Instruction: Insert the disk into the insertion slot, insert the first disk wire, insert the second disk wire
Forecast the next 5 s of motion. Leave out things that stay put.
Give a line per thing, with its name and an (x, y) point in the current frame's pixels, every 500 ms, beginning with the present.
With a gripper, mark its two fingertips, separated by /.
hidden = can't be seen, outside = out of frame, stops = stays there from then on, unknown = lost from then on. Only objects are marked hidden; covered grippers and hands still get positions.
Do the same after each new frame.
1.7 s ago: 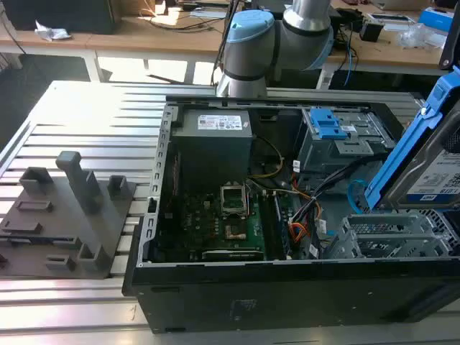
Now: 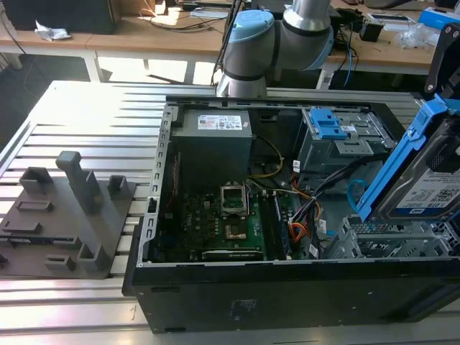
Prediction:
hard disk in blue caddy: (425, 165) (422, 172) (418, 178) (415, 184) (412, 189) (409, 194) (406, 198) (405, 200) (405, 200) (395, 216) (378, 243)
gripper: (423, 148)/(438, 167) (417, 160)/(430, 178) (413, 162)/(425, 180) (410, 167)/(422, 185) (406, 173)/(417, 191) (403, 178)/(414, 195) (399, 183)/(410, 200) (398, 184)/(409, 202) stops

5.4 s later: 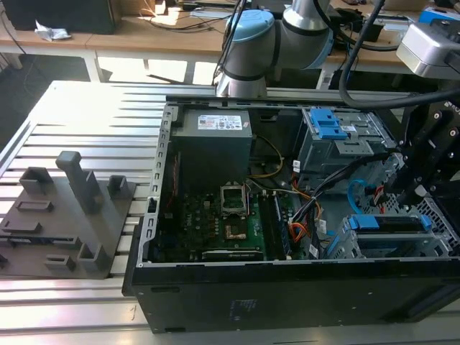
gripper: (398, 185)/(408, 202) (403, 193)/(403, 194) (403, 193)/(403, 193) (403, 193)/(403, 194) (405, 193)/(405, 193) (409, 193)/(410, 193) (410, 193)/(411, 193) (409, 195)/(409, 195) (407, 197)/(407, 198) stops

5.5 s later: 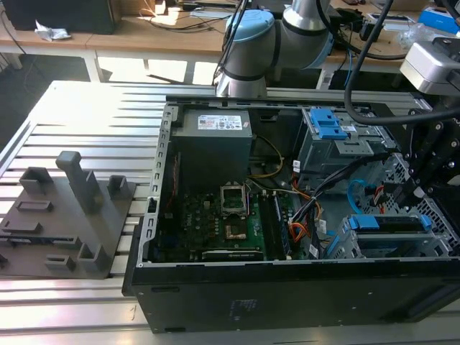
gripper: (406, 199)/(406, 199) (405, 198)/(405, 199) (399, 189)/(400, 189) (395, 181)/(395, 182) (390, 173)/(390, 173) (395, 171)/(395, 172) (397, 172)/(398, 173) (397, 172)/(398, 173) (394, 167)/(401, 178) stops

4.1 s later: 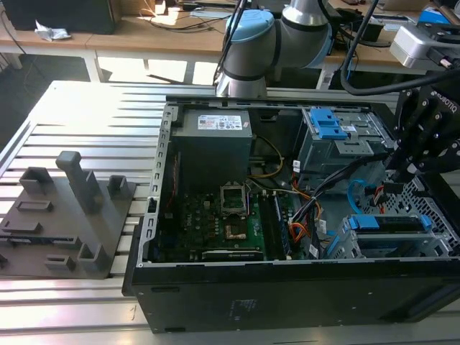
multicolored power cable with black connector: (382, 193) (382, 193) (382, 193) (382, 193) (382, 193) (382, 193) (382, 193) (383, 196) (388, 203) stops
gripper: (394, 167)/(401, 178) (394, 168)/(401, 179) (395, 170)/(401, 181) (392, 174)/(397, 185) (391, 179)/(396, 189) (390, 182)/(396, 192) (392, 185)/(394, 189) (393, 186)/(395, 190) (401, 199)/(403, 204) (408, 212)/(410, 216) (409, 215)/(412, 219)

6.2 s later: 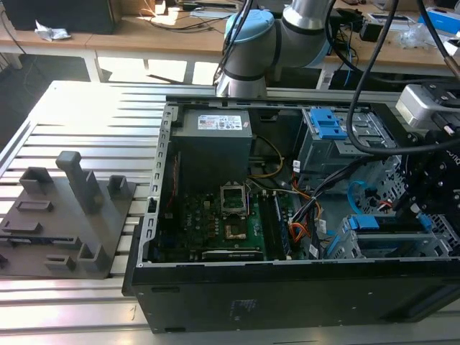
gripper: (403, 209)/(405, 213) (403, 209)/(405, 213) (404, 209)/(406, 213) (404, 209)/(406, 213) (403, 210)/(406, 214) (404, 211)/(407, 215) (404, 211)/(406, 216) (402, 210)/(407, 218) (408, 203)/(413, 212) (415, 200)/(416, 201) (419, 196)/(419, 196)

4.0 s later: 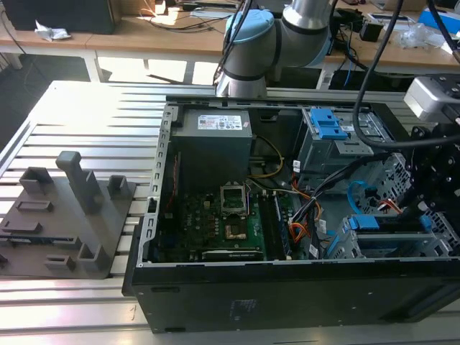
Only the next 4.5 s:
gripper: (408, 203)/(413, 212) (415, 200)/(416, 201) (419, 196)/(419, 196) (421, 194)/(421, 194) (422, 193)/(422, 193) (422, 193)/(422, 193) (422, 192)/(422, 193) (416, 193)/(417, 193) (397, 194)/(397, 194) (379, 189)/(380, 190)

